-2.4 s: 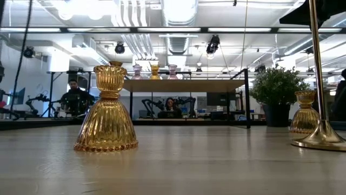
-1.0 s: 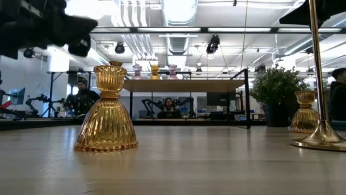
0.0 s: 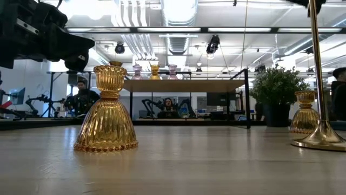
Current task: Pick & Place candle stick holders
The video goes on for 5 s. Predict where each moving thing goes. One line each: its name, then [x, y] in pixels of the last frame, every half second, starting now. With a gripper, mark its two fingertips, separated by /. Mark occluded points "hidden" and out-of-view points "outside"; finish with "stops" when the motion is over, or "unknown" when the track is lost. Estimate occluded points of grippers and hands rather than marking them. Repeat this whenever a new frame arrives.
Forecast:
robot's right gripper: outside [297, 27]/[297, 27] [319, 68]/[320, 73] [339, 78]/[334, 88] [341, 110]/[339, 114] [318, 111]/[318, 115] [297, 106]/[297, 110] [288, 110]/[289, 114] [288, 109]/[288, 112] [291, 100]/[291, 104] [305, 90]/[305, 96]

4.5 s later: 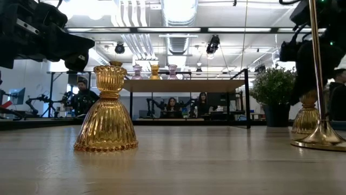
amber ribbed glass candlestick holder: [308, 112] [309, 112] [309, 112] [307, 111] [307, 110] [295, 90] [271, 64] [245, 61] [220, 64] [195, 67] [195, 71]
robot's right gripper: [291, 100]/[291, 104] [305, 90]/[305, 96] [311, 97]/[308, 102] [306, 105]/[305, 109] [304, 104]/[304, 107] [289, 83]/[289, 87] [267, 55]/[267, 60] [223, 30]/[225, 36] [195, 47]/[199, 50] [190, 63]/[194, 65] [191, 65]/[195, 67]

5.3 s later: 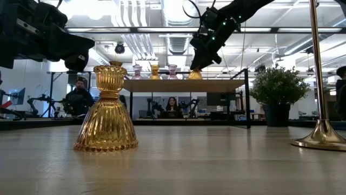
robot's right gripper: [191, 69]/[194, 70] [187, 71]/[191, 72] [187, 71]/[190, 73] [186, 70]/[190, 72] [186, 70]/[190, 72] [184, 73]/[188, 75] [184, 72]/[189, 74] [185, 63]/[190, 66] [197, 20]/[202, 24] outside outside

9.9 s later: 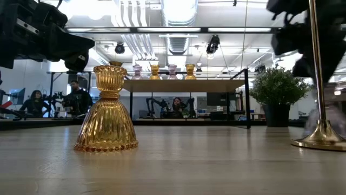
pink ribbed glass candlestick holder: [325, 111] [279, 112] [271, 112] [265, 112] stops
robot's right gripper: [321, 89]/[321, 89] [274, 92]/[274, 92] [238, 36]/[238, 36] outside [278, 12]/[278, 12] [287, 35]/[287, 35] [295, 64]/[295, 64] [300, 89]/[299, 89] [300, 99]/[299, 100] [289, 99]/[284, 102] [282, 102]/[277, 106]

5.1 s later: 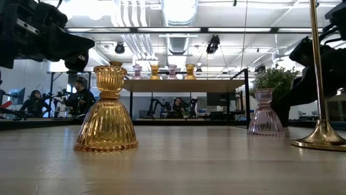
pink ribbed glass candlestick holder: [265, 112] [265, 112] [263, 112] [260, 111] [260, 110] [255, 96] [243, 66] [228, 28] [212, 28] [209, 54] [210, 68]
robot's right gripper: [279, 104]/[275, 107] [268, 106]/[265, 110] [259, 107]/[257, 110] [254, 105]/[253, 108] [254, 105]/[253, 107] [249, 89]/[248, 92] [238, 58]/[238, 63] [223, 22]/[224, 26] [208, 23]/[210, 26] [205, 50]/[207, 51] [206, 64]/[208, 65]

